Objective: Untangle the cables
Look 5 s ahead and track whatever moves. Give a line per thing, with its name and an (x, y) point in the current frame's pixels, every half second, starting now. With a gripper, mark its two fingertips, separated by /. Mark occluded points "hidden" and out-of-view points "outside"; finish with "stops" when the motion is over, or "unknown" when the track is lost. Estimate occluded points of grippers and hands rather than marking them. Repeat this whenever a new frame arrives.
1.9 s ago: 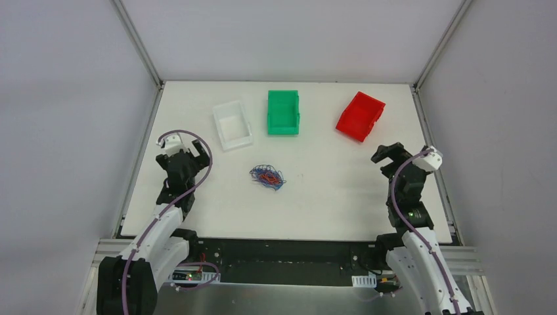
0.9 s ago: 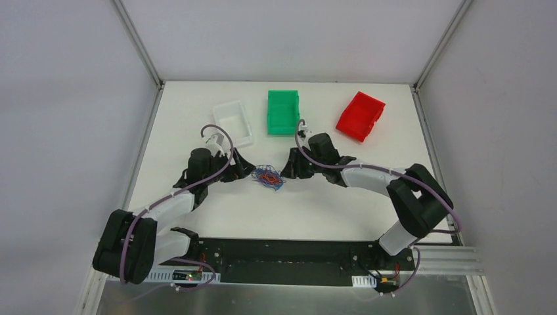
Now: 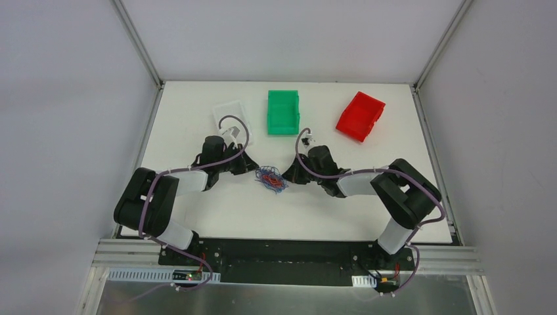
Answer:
blue cable: (272, 179) (285, 172) (295, 167) (276, 169) (269, 167) (261, 166) (263, 169) (262, 172) (268, 174) stops
orange cable: (272, 180) (288, 174) (298, 169) (280, 169) (267, 168) (254, 166) (253, 169) (257, 171) (263, 175) (263, 175) (270, 169)
dark purple cable: (270, 177) (285, 171) (296, 167) (276, 168) (264, 167) (252, 166) (249, 167) (253, 170) (259, 172) (261, 172) (266, 169)
robot's left gripper: (259, 165)/(259, 165) (248, 162)/(248, 162) (243, 168)/(257, 168) (261, 173)/(275, 172) (274, 171)/(274, 171) (250, 162)/(250, 162) (227, 163)/(227, 162) (242, 167)/(242, 167) (254, 166)/(254, 166) stops
robot's right gripper: (282, 176)/(282, 176) (306, 163)/(306, 163) (303, 161)/(303, 161) (283, 169)/(283, 169) (279, 173)/(279, 173) (313, 164)/(313, 164) (352, 165)/(352, 165) (319, 161)/(333, 167) (262, 168)/(273, 164) (263, 180)/(271, 177) (275, 178)/(275, 178)

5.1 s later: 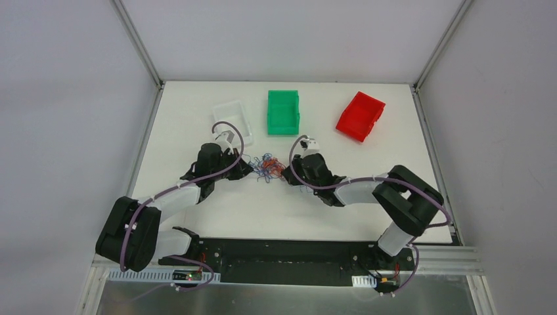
orange cable: (273, 166) (275, 164) (271, 165) (267, 166) (269, 168) (266, 166) (261, 171) (266, 171) stops
robot's left gripper: (250, 167)/(250, 167) (239, 165)/(239, 165) (246, 170)/(254, 169) (238, 169)/(259, 168) (246, 166)/(258, 166) (230, 163)/(233, 163) (224, 164)/(226, 163) (245, 162)/(248, 163) (238, 167)/(251, 168) (242, 167)/(243, 167) (245, 158)/(246, 158)
robot's right gripper: (284, 171)/(284, 171) (322, 163)/(322, 163) (290, 165)/(304, 165) (273, 166)/(292, 162) (271, 171)/(283, 168) (294, 161)/(310, 164) (320, 160)/(334, 166) (275, 165)/(290, 163) (264, 166)/(276, 164) (286, 166)/(286, 166) (324, 160)/(324, 160)

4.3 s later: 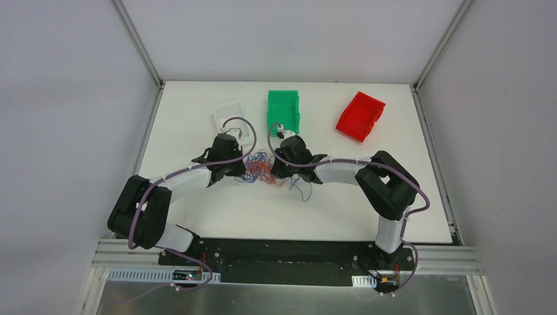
orange cable: (265, 171) (267, 171) (268, 171) (270, 171) (272, 171) (273, 171) (274, 171) (275, 172) (274, 172) (275, 171) (281, 166)
dark purple cable: (262, 165) (265, 165) (267, 165) (269, 166) (272, 166) (275, 167) (278, 167) (279, 168) (279, 168) (281, 168) (289, 167)
robot's left gripper: (245, 168)/(245, 168) (242, 156)/(242, 156) (231, 163)/(244, 162) (237, 165)/(253, 166) (247, 169)/(261, 170) (260, 172)/(260, 172) (259, 170)/(259, 170) (253, 169)/(253, 169) (254, 169)/(254, 169) (254, 169)/(254, 169) (243, 165)/(243, 165)
robot's right gripper: (273, 171)/(273, 171) (312, 156)/(312, 156) (335, 165)/(347, 171) (281, 164)/(298, 164) (268, 149)/(281, 149) (261, 164)/(272, 164) (296, 156)/(296, 156) (335, 149)/(337, 151) (278, 153)/(289, 156) (284, 163)/(284, 163) (326, 152)/(326, 152)

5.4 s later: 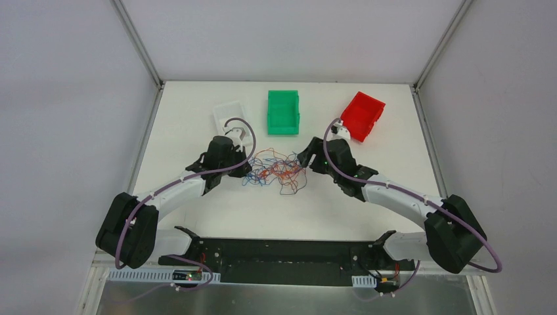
dark purple cable: (287, 171) (287, 171) (286, 171) (290, 168) (301, 159) (308, 154) (308, 158) (310, 156) (312, 155) (305, 162) (301, 165)
robot's left gripper: (251, 167)/(251, 167) (251, 168)/(252, 168) (251, 169)/(252, 169) (248, 169)/(248, 169) (243, 168)/(243, 168) (240, 167)/(253, 168) (261, 166)/(274, 175) (289, 167)/(293, 183) (296, 167)/(296, 167) (275, 159)/(275, 159) (277, 162)/(277, 162)
robot's right gripper: (299, 155)/(314, 160) (309, 166)/(320, 169) (303, 178)/(314, 179) (315, 169)/(315, 169) (345, 133)/(345, 133) (335, 136)/(335, 136) (326, 145)/(326, 145) (332, 137)/(332, 137) (335, 138)/(335, 138) (348, 166)/(364, 180) (315, 178)/(330, 186)

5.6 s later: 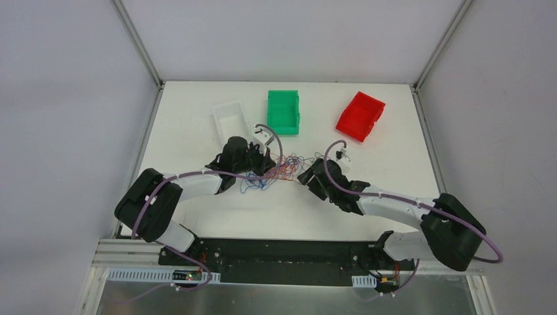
blue cable: (265, 178) (265, 178) (264, 177) (264, 177) (264, 177) (263, 177) (274, 175) stops
orange cable: (287, 169) (287, 169) (286, 169) (286, 169) (286, 169) (284, 168) (275, 162) (270, 158) stops
dark purple cable: (300, 165) (300, 165) (301, 165) (301, 165) (300, 165) (306, 166) (344, 155) (358, 147) (342, 173) (338, 181) (338, 178)
robot's left gripper: (276, 163)/(276, 163) (275, 163)/(275, 163) (269, 161)/(269, 161) (267, 162)/(267, 162) (267, 162)/(268, 162) (268, 162)/(268, 162) (259, 157)/(259, 157) (251, 157)/(251, 157) (255, 157)/(255, 157) stops
robot's right gripper: (299, 177)/(310, 186) (304, 178)/(306, 180) (317, 168)/(317, 168) (318, 168)/(326, 176) (309, 172)/(317, 177) (314, 171)/(314, 171) (373, 139)/(373, 139) (402, 134)/(402, 134) (357, 156)/(368, 168) (333, 171)/(356, 181) (341, 153)/(361, 165)

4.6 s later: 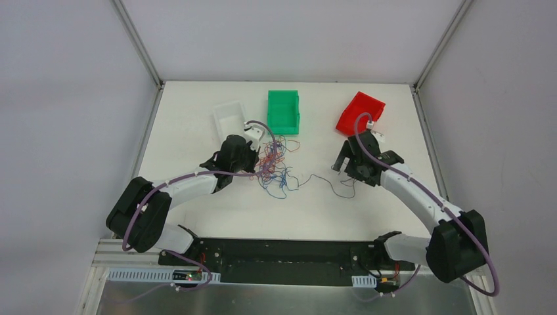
dark purple cable: (338, 181) (338, 178) (327, 185) (320, 188) (315, 190) (312, 190) (317, 185) (359, 166) hidden hidden (359, 126)
robot's right gripper: (339, 168)/(362, 178) (336, 154)/(356, 165) (311, 172)/(331, 177) (302, 180)/(323, 184) (295, 172)/(314, 180) (299, 180)/(316, 181) (326, 177)/(326, 177) (369, 157)/(369, 157) (363, 109)/(363, 109) (364, 109)/(364, 109) (356, 114)/(367, 123)

